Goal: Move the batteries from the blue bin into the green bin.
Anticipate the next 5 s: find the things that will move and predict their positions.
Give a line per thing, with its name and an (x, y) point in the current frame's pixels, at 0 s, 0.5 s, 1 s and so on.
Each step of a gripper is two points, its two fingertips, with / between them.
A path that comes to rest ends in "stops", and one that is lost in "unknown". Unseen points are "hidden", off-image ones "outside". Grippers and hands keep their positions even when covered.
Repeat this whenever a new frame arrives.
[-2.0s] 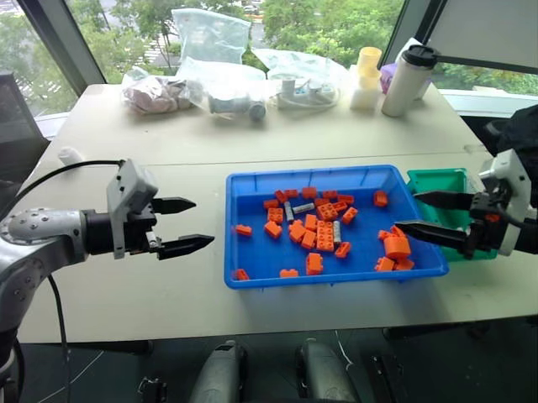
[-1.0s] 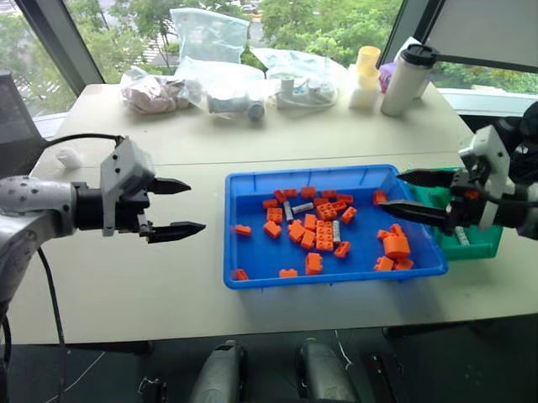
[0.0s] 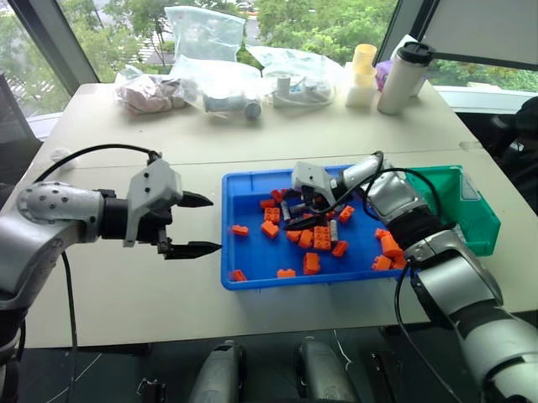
gray battery: (286, 211) (283, 212) (282, 213) (347, 144) (465, 179) (445, 210) hidden hidden hidden hidden hidden
gray battery: (334, 231) (339, 231) (342, 232) (350, 233) (342, 231) stops
long orange brick: (322, 235) (325, 236) (327, 236) (333, 238) (327, 236) stops
small orange brick: (294, 233) (299, 236) (301, 236) (307, 238) (300, 237) stops
left gripper: (214, 204)/(223, 246) (216, 201)/(226, 243) (218, 201)/(228, 243) (252, 168)/(265, 210) (288, 177)/(296, 217) (280, 175)/(288, 215) (241, 191)/(248, 232) (238, 194)/(246, 234) (235, 196)/(244, 236) (236, 192)/(246, 232) (235, 191)/(247, 231)
right gripper: (283, 195)/(283, 228) (282, 198)/(278, 225) (282, 201)/(278, 224) (355, 134)/(338, 154) (462, 179)/(448, 186) (477, 185)/(443, 193) (335, 169)/(315, 196) (318, 175)/(302, 204) (304, 181)/(291, 210) (303, 190)/(295, 208) (305, 193)/(298, 218)

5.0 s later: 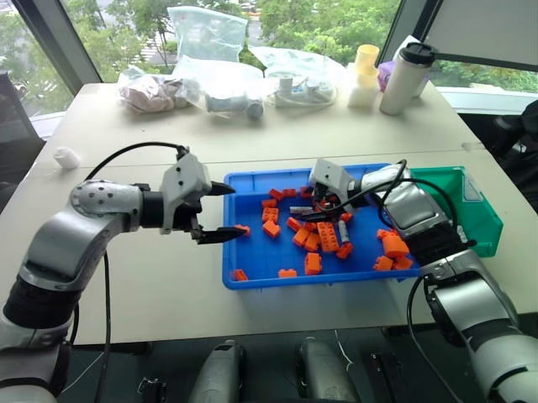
gray battery: (300, 209) (299, 211) (332, 208) (416, 193) (465, 188) (454, 193) (443, 199) (436, 202) (436, 202) (436, 202) hidden
gray battery: (344, 233) (343, 232) (343, 232) (343, 232) (345, 233) (345, 233) (345, 233) (346, 234) (352, 243) (385, 248) (387, 248)
long orange brick: (329, 237) (329, 237) (330, 237) (330, 237) (332, 238) (332, 238) (332, 238) (332, 237) (334, 232) (333, 227) (333, 227)
narrow orange brick: (345, 250) (345, 250) (345, 250) (345, 250) (346, 251) (346, 251) (346, 251) (347, 253) (348, 260) (348, 264) (351, 264)
small orange brick: (302, 237) (302, 237) (302, 237) (302, 237) (303, 238) (303, 238) (303, 238) (303, 238) (303, 238) (297, 249) (299, 250)
small orange brick: (271, 229) (271, 229) (271, 229) (271, 229) (272, 229) (272, 229) (272, 229) (272, 229) (272, 229) (255, 232) (257, 232)
left gripper: (235, 191)/(247, 231) (237, 189)/(248, 230) (247, 186)/(257, 226) (273, 178)/(282, 219) (286, 176)/(293, 218) (279, 184)/(285, 227) (272, 193)/(276, 236) (266, 198)/(270, 242) stops
right gripper: (305, 193)/(298, 218) (303, 199)/(297, 218) (334, 204)/(328, 213) (417, 194)/(411, 201) (460, 192)/(452, 198) (418, 201)/(407, 213) (376, 210)/(362, 228) (349, 219)/(336, 238) (343, 225)/(337, 234) (342, 222)/(339, 228) (353, 201)/(339, 221)

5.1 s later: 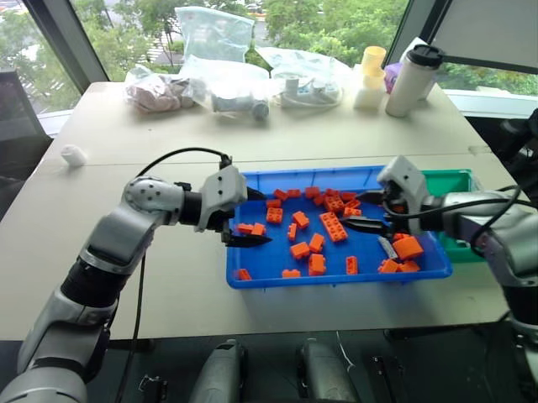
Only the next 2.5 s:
gray battery: (388, 248) (382, 245) (383, 245) (406, 228) (443, 198) (466, 188)
left gripper: (267, 197)/(273, 239) (270, 197)/(276, 239) (272, 197)/(278, 239) (279, 189)/(286, 232) (291, 175)/(300, 219) (298, 168)/(307, 211)
right gripper: (355, 196)/(339, 220) (388, 229)/(372, 250) (386, 238)/(374, 255) (407, 223)/(398, 234) (444, 197)/(436, 204) (470, 184)/(458, 189)

